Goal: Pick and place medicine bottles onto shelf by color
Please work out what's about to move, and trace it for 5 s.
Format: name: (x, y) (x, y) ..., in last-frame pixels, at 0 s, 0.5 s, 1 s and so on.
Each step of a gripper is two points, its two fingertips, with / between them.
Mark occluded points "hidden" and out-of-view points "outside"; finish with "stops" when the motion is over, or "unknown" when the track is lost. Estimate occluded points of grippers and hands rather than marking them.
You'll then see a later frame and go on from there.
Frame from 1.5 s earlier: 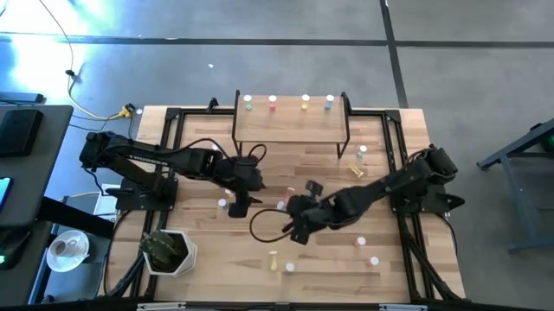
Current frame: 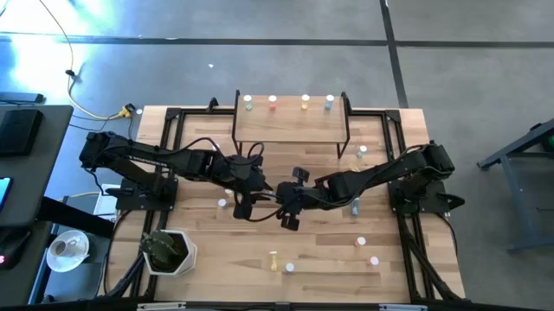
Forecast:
green bottle with white cap: (267, 194) (264, 186) (260, 178) (254, 151) (245, 105) (242, 101) (246, 105) hidden hidden hidden hidden
robot's left gripper: (272, 192)/(270, 199) (272, 192)/(270, 199) (268, 189)/(267, 196) (257, 147)/(258, 153) (241, 95)/(243, 101) (237, 93)/(239, 99) (242, 105)/(244, 110) (245, 109)/(247, 114) stops
robot's right gripper: (277, 200)/(278, 195) (276, 203)/(278, 196) (278, 201)/(281, 189) (290, 173)/(293, 161) (297, 156)/(302, 145) stops

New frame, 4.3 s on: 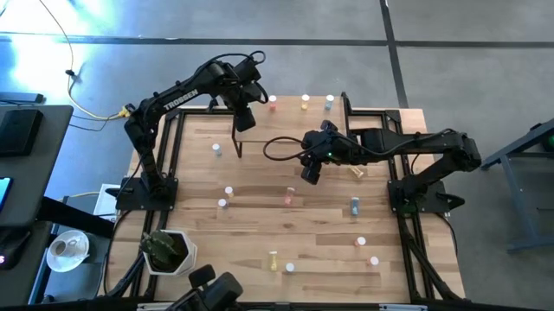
robot's left gripper: (244, 112)/(247, 117) (245, 113)/(247, 118) (244, 112)/(246, 118) (244, 111)/(247, 119) (244, 111)/(246, 119) (239, 109)/(241, 117) (236, 108)/(240, 116) (256, 131)/(257, 139) (261, 156)/(261, 165) (267, 174)/(266, 183) (273, 188)/(272, 197)
robot's right gripper: (297, 156)/(302, 145) (297, 156)/(301, 145) (297, 156)/(301, 145) (297, 156)/(301, 145) (297, 156)/(301, 145) (297, 156)/(301, 145) (302, 153)/(307, 142) (319, 155)/(325, 145) (336, 166)/(342, 156) (351, 192)/(356, 183) (362, 219)/(366, 209)

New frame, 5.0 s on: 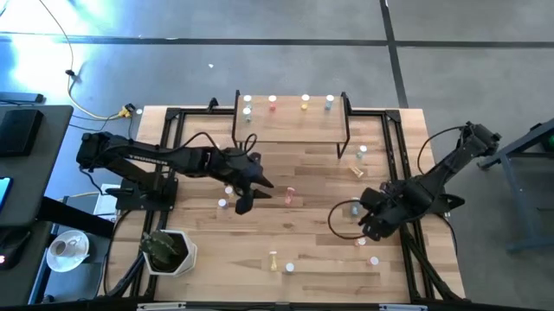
red bottle with white cap: (360, 242) (360, 242) (360, 242) hidden hidden hidden hidden hidden (342, 228) (322, 181) (311, 148)
robot's left gripper: (273, 188)/(272, 197) (273, 195)/(272, 205) (273, 198)/(272, 207) (273, 198)/(272, 207) (273, 198)/(272, 207) (273, 198)/(272, 207) (273, 198)/(272, 207) (273, 197)/(272, 205) (269, 177)/(269, 186) (265, 153)/(266, 161) (262, 146)/(263, 154)
robot's right gripper: (362, 219)/(366, 209) (366, 231)/(367, 221) (365, 241)/(364, 230) (364, 245)/(363, 233) (362, 246)/(362, 235) (359, 246)/(359, 234) (360, 245)/(360, 235) (360, 244)/(360, 237) (342, 232)/(342, 225) (319, 181)/(321, 175) (313, 150)/(315, 144)

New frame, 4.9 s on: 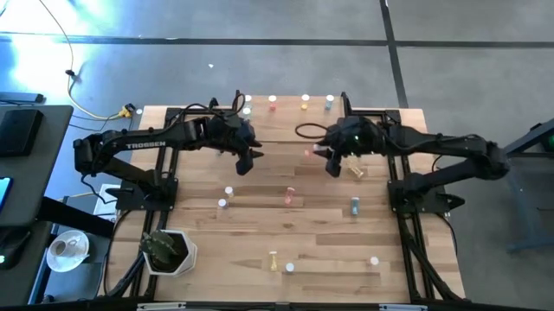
red bottle with white cap: (313, 150) (304, 139) (287, 113) (277, 108) (273, 114) stops
robot's left gripper: (261, 146)/(263, 154) (261, 147)/(262, 155) (249, 153)/(250, 161) (243, 153)/(245, 161) (243, 153)/(245, 161) (242, 153)/(244, 161) (242, 153)/(244, 161) (242, 153)/(244, 161) (242, 153)/(244, 161) (242, 153)/(244, 161) (237, 164)/(238, 171)
robot's right gripper: (314, 152)/(315, 146) (304, 140)/(305, 133) (290, 111)/(291, 104) (282, 115)/(283, 108) (273, 119)/(274, 113) (274, 116)/(275, 110) (274, 116)/(275, 110) (273, 116)/(273, 109) (276, 115)/(276, 108) (281, 116)/(282, 109) (290, 127)/(290, 121)

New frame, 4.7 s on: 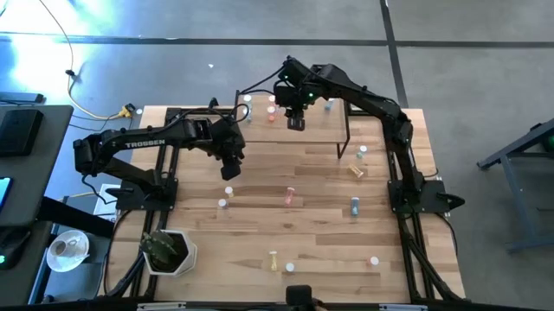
yellow bottle with white cap: (229, 192) hidden hidden hidden hidden hidden hidden hidden hidden hidden (258, 181)
robot's left gripper: (239, 156)/(241, 163) (234, 171)/(235, 178) (225, 183)/(229, 190) (225, 182)/(230, 189) (227, 183)/(231, 189) (228, 187)/(232, 194) (227, 188)/(231, 195) (227, 190)/(231, 196) (229, 190)/(231, 195) (245, 181)/(246, 187) (255, 177)/(256, 182)
robot's right gripper: (285, 116)/(285, 108) (293, 131)/(293, 124) (295, 137)/(295, 130) (292, 138)/(292, 131) (290, 140)/(290, 133) (290, 140)/(290, 133) (290, 140)/(290, 133) (290, 140)/(290, 133) (295, 132)/(296, 125) (307, 141)/(307, 134) (319, 163)/(320, 155)

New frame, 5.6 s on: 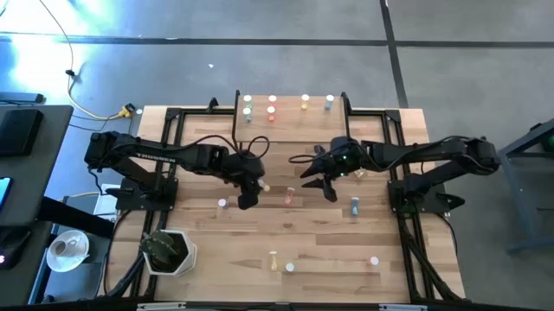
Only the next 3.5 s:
yellow bottle with white cap: (263, 185) (272, 181) (276, 177) (277, 175) (278, 175) (280, 173) (287, 166) (296, 157)
robot's left gripper: (261, 182)/(262, 188) (272, 178)/(271, 184) (279, 175)/(279, 182) (282, 174)/(282, 181) (282, 174)/(282, 180) (282, 169)/(283, 180) (283, 162)/(283, 176) (293, 149)/(292, 164)
robot's right gripper: (302, 186)/(300, 178) (286, 185)/(285, 174) (284, 184)/(282, 173) (284, 184)/(282, 176) (283, 182)/(283, 178) (285, 181)/(284, 176) (295, 168)/(294, 163) (299, 160)/(298, 154)

